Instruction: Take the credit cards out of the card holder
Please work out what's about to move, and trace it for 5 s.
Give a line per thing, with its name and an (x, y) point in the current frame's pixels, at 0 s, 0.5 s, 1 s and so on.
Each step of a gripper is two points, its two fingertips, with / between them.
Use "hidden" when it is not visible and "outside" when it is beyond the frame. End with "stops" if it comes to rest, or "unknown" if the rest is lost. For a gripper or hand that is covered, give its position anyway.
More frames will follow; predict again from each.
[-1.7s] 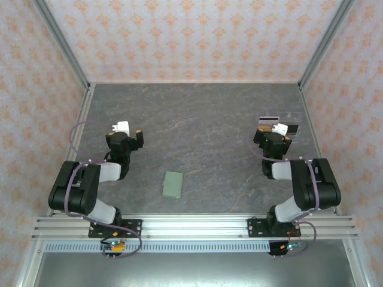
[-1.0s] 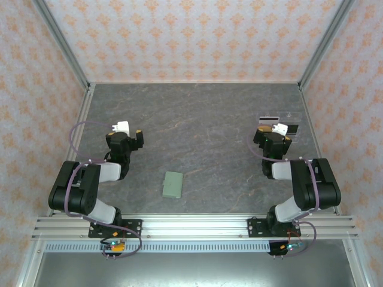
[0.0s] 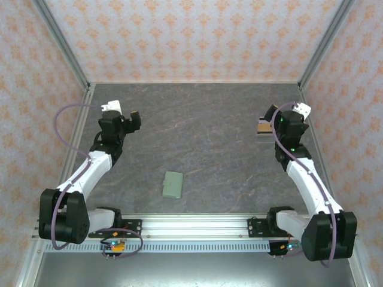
green card holder: (173, 185) (173, 185) (173, 185) (174, 183) (182, 169) (186, 161) (186, 160) (185, 159) (184, 158) (181, 155) (169, 149)
robot's left gripper: (111, 118)/(133, 114) (115, 127)/(136, 121) (112, 129)/(133, 122) (112, 128)/(133, 121) (117, 128)/(138, 122) (142, 142)/(160, 136) (161, 153)/(173, 146) (171, 164)/(180, 158) (173, 165)/(181, 160) (177, 161)/(179, 160) (156, 148)/(158, 147)
robot's right gripper: (277, 108)/(297, 120) (216, 130)/(237, 130) (173, 168)/(187, 157) (173, 178)/(186, 164) (186, 157)/(201, 148) (189, 153)/(201, 152) (193, 155)/(198, 156) (191, 152)/(195, 153) (191, 152)/(195, 153) (190, 151)/(195, 152) (208, 134)/(222, 138)

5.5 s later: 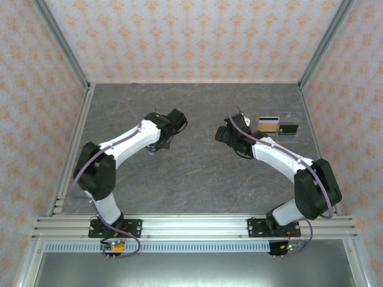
green card holder: (153, 145) (176, 152) (178, 152) (177, 152) (188, 154) (194, 154) (197, 154) (197, 153) (199, 151) stops
robot's left gripper: (151, 142)/(153, 142) (174, 153)/(183, 155) (155, 147)/(175, 144) (132, 157)/(152, 148) (140, 156)/(158, 147) (161, 154)/(172, 148) (177, 155)/(184, 152) (186, 155)/(193, 151) (193, 152)/(194, 151) stops
robot's right gripper: (221, 134)/(238, 140) (234, 133)/(249, 142) (216, 138)/(230, 143) (176, 149)/(189, 149) (183, 154)/(196, 150) (198, 153)/(206, 152) (201, 153)/(206, 153) (201, 152)/(205, 152) (203, 150)/(208, 151) (200, 149)/(208, 151) (201, 148)/(207, 149)

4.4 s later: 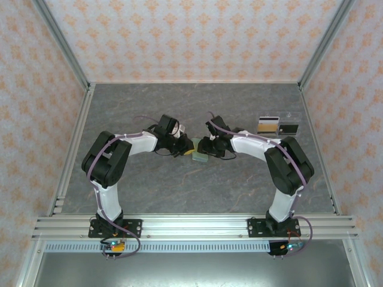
green card holder: (200, 150) (200, 150) (200, 150) (200, 150) (200, 150) (200, 150) (196, 150) (194, 152) (194, 152) (194, 152) (190, 151)
robot's left gripper: (194, 150)/(195, 150) (194, 150)/(194, 150) (194, 150)/(194, 150) (194, 151)/(194, 150) (194, 151)/(194, 150) (194, 150)/(194, 150) (190, 151)/(191, 150) (174, 146)/(188, 140) (156, 146)/(173, 137) (153, 145)/(170, 136) (145, 142)/(162, 132)
robot's right gripper: (200, 150)/(208, 152) (201, 148)/(207, 149) (205, 147)/(210, 148) (203, 147)/(208, 148) (203, 149)/(204, 149) (207, 148)/(207, 148) (217, 149)/(218, 149) (202, 147)/(212, 148) (200, 146)/(207, 146) (206, 146)/(206, 146) (191, 139)/(191, 139)

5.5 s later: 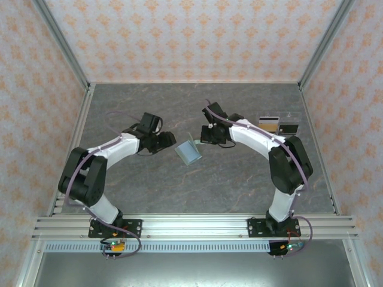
green card holder: (190, 150) (194, 150) (197, 151) stops
robot's left gripper: (163, 147)/(173, 142) (181, 148)/(187, 145) (183, 148)/(190, 145) (187, 148)/(193, 145) (191, 146)/(196, 143) (197, 146)/(200, 144) (197, 144)/(203, 141) (198, 146)/(204, 142) (196, 145)/(199, 143) stops
robot's right gripper: (206, 139)/(206, 139) (217, 141)/(217, 141) (217, 143)/(217, 143) (216, 145)/(216, 145) (216, 146)/(216, 146) (215, 146)/(215, 146) (215, 139)/(224, 140) (215, 140)/(223, 142) (211, 147)/(214, 148) (211, 146)/(216, 147) (205, 147)/(209, 147)

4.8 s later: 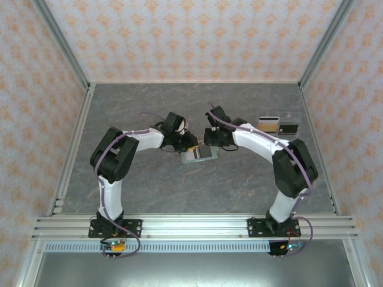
robot's right gripper: (208, 140)/(213, 141) (205, 149)/(212, 149) (207, 150)/(210, 151) stops

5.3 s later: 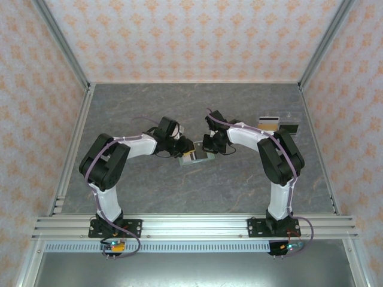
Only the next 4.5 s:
black credit card: (200, 151) (197, 150) (194, 149) (193, 149) (191, 149) (188, 149) (185, 149) stops
robot's left gripper: (192, 152)/(195, 150) (189, 155)/(192, 154) (186, 151)/(189, 149) (188, 154)/(189, 153) (189, 153)/(190, 152) (189, 152)/(189, 152) (184, 151)/(184, 151) stops
robot's right gripper: (207, 151)/(208, 151) (209, 153)/(210, 153) (204, 151)/(206, 152) (201, 154)/(204, 155) (201, 154)/(203, 155) (202, 154)/(203, 154) (202, 153)/(203, 153) (195, 147)/(198, 148) stops

